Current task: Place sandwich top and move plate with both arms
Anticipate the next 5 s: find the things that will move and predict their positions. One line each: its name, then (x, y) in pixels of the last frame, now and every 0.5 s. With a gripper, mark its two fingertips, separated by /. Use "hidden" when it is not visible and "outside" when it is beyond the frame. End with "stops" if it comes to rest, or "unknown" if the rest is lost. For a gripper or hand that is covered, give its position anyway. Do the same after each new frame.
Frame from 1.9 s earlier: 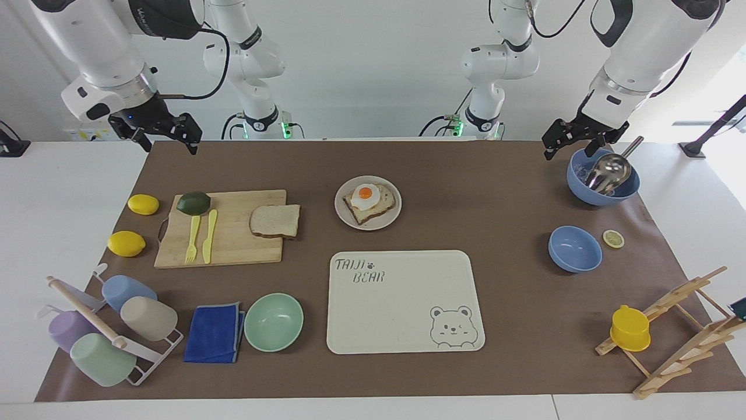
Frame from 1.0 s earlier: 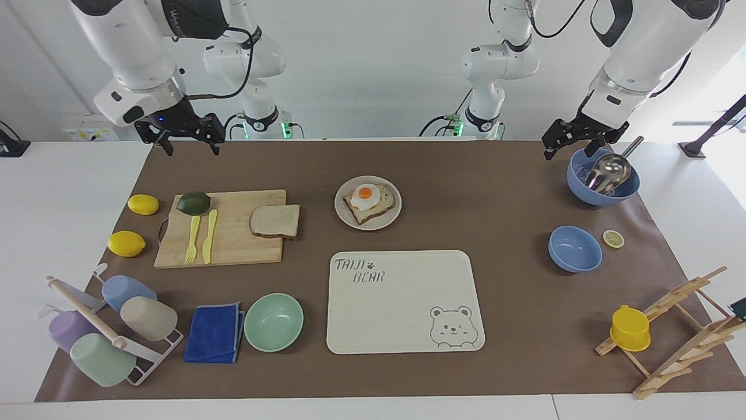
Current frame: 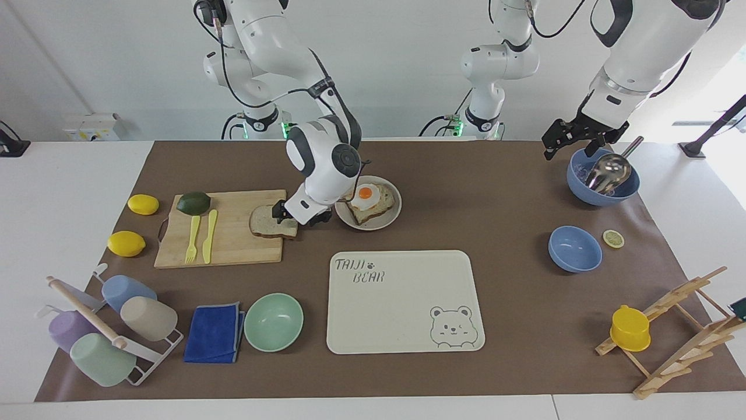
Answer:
plain bread slice: (275, 220) (275, 220) (281, 219) (340, 207) (369, 203) stops
robot's left gripper: (551, 156)/(589, 152) (551, 156)/(589, 152) (551, 156)/(589, 152) (551, 156)/(589, 152) (551, 156)/(589, 152) (551, 156)/(590, 152) (541, 159)/(578, 155) (458, 177)/(489, 176) (403, 199)/(429, 200) (396, 204)/(416, 204) (398, 202)/(400, 202)
robot's right gripper: (278, 221)/(307, 224) (277, 219)/(305, 223) (283, 218)/(293, 219) (354, 194)/(357, 195) (383, 193)/(386, 193) (381, 191)/(396, 191) (313, 199)/(348, 203) (195, 154)/(236, 157) (182, 158)/(224, 158) (175, 159)/(216, 158) (167, 158)/(208, 158)

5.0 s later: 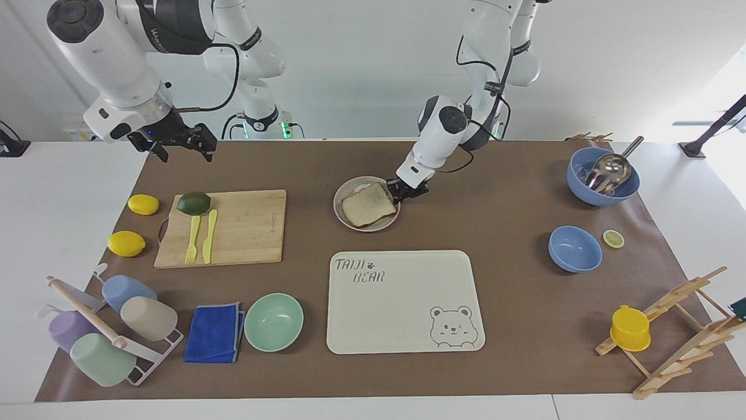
plain bread slice: (367, 205) (373, 210) (399, 222) (419, 271) (411, 288) (408, 294) stops
round beige plate: (367, 204) (373, 209) (397, 219) (416, 267) (410, 284) (407, 289) stops
bread slice with fried egg: (367, 204) (374, 209) (398, 220) (417, 268) (411, 285) stops
robot's left gripper: (398, 201)/(399, 201) (403, 204)/(404, 204) (436, 215)/(437, 216) (457, 263)/(458, 263) (452, 286)/(453, 287) (446, 289)/(450, 290) (479, 273)/(508, 278) (547, 192)/(585, 194) (550, 146)/(589, 145) (552, 150)/(591, 148) (548, 154)/(587, 152)
robot's right gripper: (167, 158)/(208, 158) (156, 156)/(197, 157) stops

